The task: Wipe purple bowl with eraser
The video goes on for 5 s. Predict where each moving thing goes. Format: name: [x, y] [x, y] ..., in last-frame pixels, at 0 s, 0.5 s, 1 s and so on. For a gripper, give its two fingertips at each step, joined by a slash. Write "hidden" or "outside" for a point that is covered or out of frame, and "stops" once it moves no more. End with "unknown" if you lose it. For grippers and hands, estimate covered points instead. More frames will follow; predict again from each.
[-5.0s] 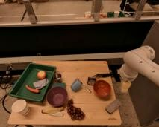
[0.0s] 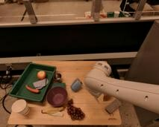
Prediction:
grey eraser: [113, 106] [113, 106] [113, 106] [113, 106] [113, 106] [113, 106] [112, 106] [111, 105] [109, 104] [108, 103] [107, 103]
robot's right gripper: [99, 102]/[85, 87] [95, 101]/[80, 87] [103, 102]/[89, 88] [116, 107]/[103, 92] [121, 111]/[109, 94] [121, 111]/[110, 94] [119, 111]/[107, 96] [117, 111]/[106, 98] [112, 106]/[108, 102] [110, 103]/[109, 102] [107, 102]/[106, 101]

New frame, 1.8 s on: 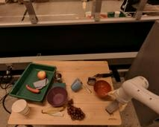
grey eraser: [113, 106] [113, 106] [112, 106] [111, 105] [110, 104] [109, 104] [108, 103] [104, 103] [100, 102] [95, 102] [90, 101]
robot's right gripper: [120, 110]/[107, 94] [122, 111]/[111, 94] [120, 111]/[107, 95] [119, 112]/[106, 97] [115, 108]/[108, 101] [110, 105]/[109, 104] [109, 103]/[108, 102] [105, 100]/[104, 99] [99, 98]/[99, 97] [97, 97]/[96, 96] [90, 97]/[89, 96]

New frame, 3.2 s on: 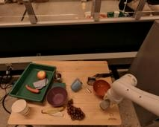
grey eraser: [107, 103] [102, 102] [98, 102] [93, 102] [89, 101] [84, 101] [79, 100] [75, 100] [70, 99] [65, 99] [59, 98]
robot's right gripper: [107, 102]/[106, 101] [103, 100]/[102, 99] [100, 97]/[99, 96] [93, 96]/[92, 95] [89, 97]/[88, 96] [83, 97]/[82, 96] [80, 97]/[79, 96] [77, 97]/[76, 96] [71, 98]/[70, 97] [67, 97]/[66, 96] [61, 96]/[60, 95]

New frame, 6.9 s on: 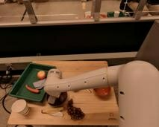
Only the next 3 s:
grey eraser: [53, 97] [58, 98] [61, 94] [55, 95] [57, 98] [63, 98] [62, 95]
purple bowl: [57, 97] [57, 97] [59, 97] [59, 96] [59, 98] [60, 98] [62, 98]
robot's right gripper: [53, 95]/[52, 95] [59, 96]/[58, 95] [61, 92]/[60, 92] [55, 93]/[54, 93] [57, 96]/[56, 96] [65, 96]/[64, 95] [60, 93]/[59, 93]

